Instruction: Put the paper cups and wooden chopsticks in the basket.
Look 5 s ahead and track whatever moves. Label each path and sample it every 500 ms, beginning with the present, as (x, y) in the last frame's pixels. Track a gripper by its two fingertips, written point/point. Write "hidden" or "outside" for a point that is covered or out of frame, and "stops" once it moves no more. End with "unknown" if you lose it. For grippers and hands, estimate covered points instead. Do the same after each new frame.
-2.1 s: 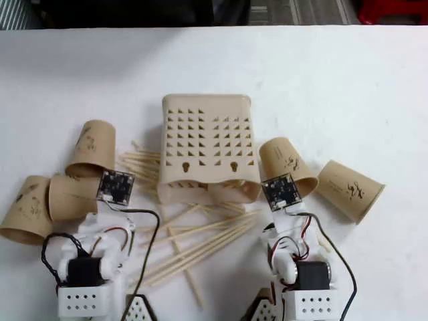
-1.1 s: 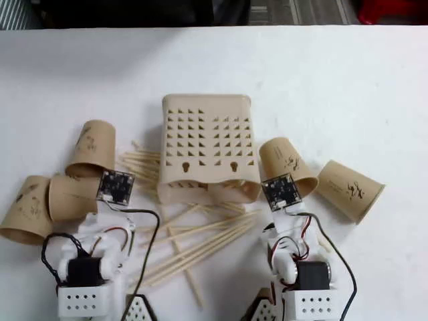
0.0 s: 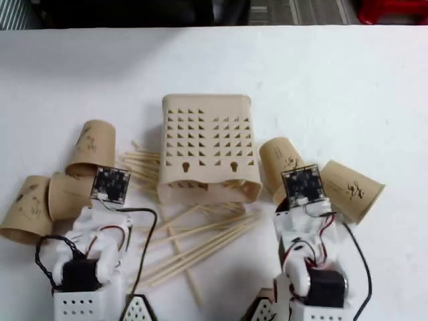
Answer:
beige plastic basket: (209, 148) (209, 148) (209, 148) (204, 144) (196, 141) (197, 137) (199, 115) (200, 108) stops
brown paper cup: (288, 168) (288, 168) (288, 168) (288, 168) (288, 168) hidden (288, 168) (286, 169) (280, 172) (274, 176) (269, 173)
left gripper: (107, 214)/(114, 215) (102, 213)/(109, 215) (98, 213)/(104, 214) stops
right gripper: (280, 205)/(301, 201) (262, 198)/(280, 192) (244, 192)/(259, 183) (232, 181)/(243, 173) (228, 163)/(236, 157) (232, 130)/(242, 125) (243, 95)/(258, 93) (248, 89)/(270, 87) (257, 123)/(274, 119) (266, 158)/(279, 151) (274, 179)/(283, 171)

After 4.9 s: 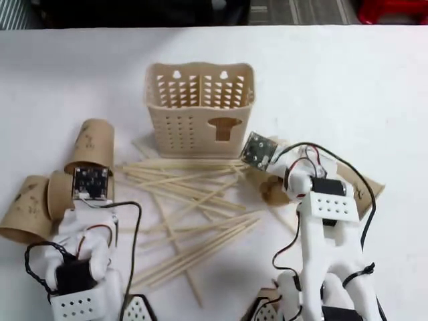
brown paper cup: (270, 179) (268, 150) (266, 122) (265, 94) (228, 76) (226, 79) (227, 90) (225, 94) stops
brown paper cup: (350, 191) hidden hidden hidden (350, 191) (350, 191) (350, 191) (350, 191) (350, 191) (347, 189) (366, 179)
right gripper: (273, 185)/(282, 177) (278, 154)/(288, 147) (284, 123)/(293, 117) (289, 92)/(298, 87) (250, 75)/(260, 72) (243, 80)/(255, 76) (249, 85)/(270, 79) (295, 126)/(326, 127) (340, 177)/(375, 181) (348, 189)/(377, 189) (366, 176)/(374, 176)

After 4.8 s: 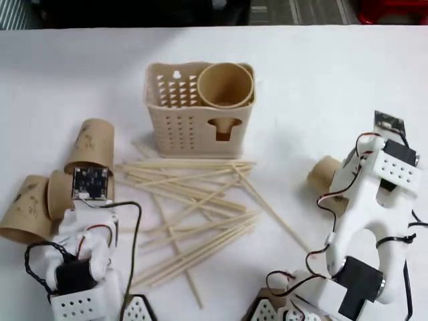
brown paper cup: (342, 187) (362, 178) (358, 177) (358, 177) (358, 178) (358, 178) (352, 177) stops
brown paper cup: (29, 210) (29, 210) (29, 210) (29, 210) (29, 210) (29, 210) (27, 204) (15, 191) (38, 161) (119, 122) (191, 100)
left gripper: (95, 213)/(102, 213) (86, 214)/(93, 216) (57, 227)/(66, 229) (33, 231)/(45, 236) (19, 226)/(36, 237) (5, 220)/(26, 237) (7, 212)/(17, 220) (3, 203)/(8, 206) (17, 173)/(24, 176) (95, 130)/(101, 134) (165, 103)/(171, 108)
right gripper: (354, 187)/(374, 186) (365, 175)/(373, 175) (364, 175)/(372, 175) (364, 175)/(372, 175) (364, 176)/(372, 176) (364, 176)/(372, 176) (358, 175)/(366, 175) stops

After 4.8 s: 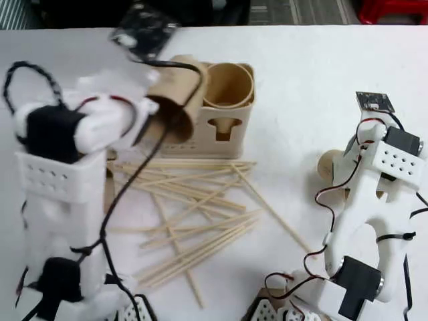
brown paper cup: (351, 177) (351, 177) (351, 177) (354, 142) (358, 99) (334, 56) (286, 39) (257, 48) (243, 65) (230, 79) (226, 86)
brown paper cup: (176, 99) (213, 102) (236, 85) (234, 84) (228, 88) (225, 90) stops
left gripper: (150, 104)/(156, 108) (189, 102)/(195, 107) (215, 73)/(224, 77) (181, 70)/(205, 72) (133, 75)/(176, 76) (96, 117)/(150, 111) (74, 158)/(126, 149) (67, 168)/(117, 159) (68, 168)/(117, 160) (67, 169)/(116, 161) (59, 166)/(105, 166)
right gripper: (357, 175)/(365, 175) (357, 176)/(365, 176) (357, 176)/(365, 176) (361, 146)/(370, 145) (367, 109)/(376, 107) (345, 73)/(353, 68) (298, 58)/(306, 52) (269, 65)/(279, 57) (254, 78)/(267, 67) (240, 95)/(258, 79) (232, 130)/(262, 103)

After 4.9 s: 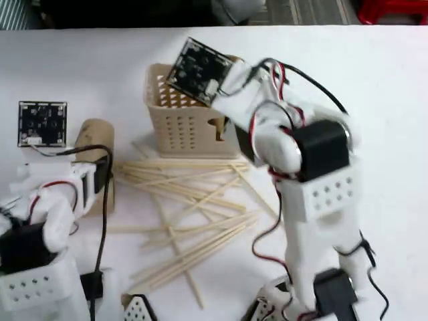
brown paper cup: (93, 149) (93, 149) (93, 149) (96, 142) (99, 135) (123, 115) (161, 86) (196, 67) (217, 85) (239, 114) (253, 221)
wooden chopstick: (275, 211) (275, 211) (275, 211) (275, 211) (275, 211) (275, 211) (275, 211) (275, 211) (275, 211) (277, 211) (285, 208)
wooden chopstick: (193, 177) (193, 177) (193, 177) (193, 177) (193, 177) (193, 177) (193, 177) (193, 177) (193, 177) (194, 178) (198, 184)
left gripper: (63, 169)/(111, 164) (44, 158)/(82, 173) (59, 153)/(80, 179) (67, 142)/(83, 160) (76, 131)/(86, 140) (98, 116)/(106, 121) (130, 97)/(137, 103) (160, 84)/(166, 90) (185, 97)/(191, 102) (198, 100)/(209, 108) (177, 99)/(209, 116)
right gripper: (231, 120)/(261, 94) (235, 169)/(264, 142) (253, 187)/(282, 159) (256, 186)/(286, 159) (259, 185)/(290, 159) (269, 184)/(301, 161) (283, 184)/(317, 165) (294, 183)/(330, 169) stops

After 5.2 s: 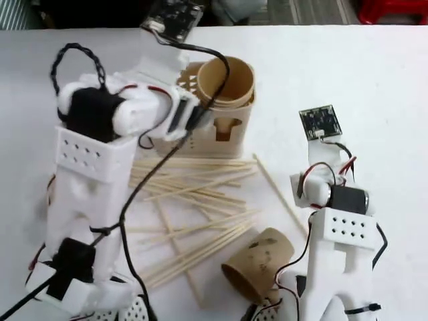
left gripper: (169, 99)/(209, 118) (97, 112)/(150, 114) (64, 139)/(117, 134) (47, 151)/(98, 143) (47, 152)/(98, 144) (47, 152)/(98, 144) (47, 152)/(98, 144) (47, 151)/(98, 143) (52, 156)/(101, 147) stops
right gripper: (294, 186)/(330, 171) (280, 203)/(308, 182) (226, 234)/(239, 211) (221, 285)/(219, 253) (226, 280)/(225, 249) (229, 271)/(232, 250) (234, 242)/(241, 223) (243, 215)/(254, 194) (221, 264)/(223, 235) (229, 270)/(232, 244) (240, 262)/(244, 246)

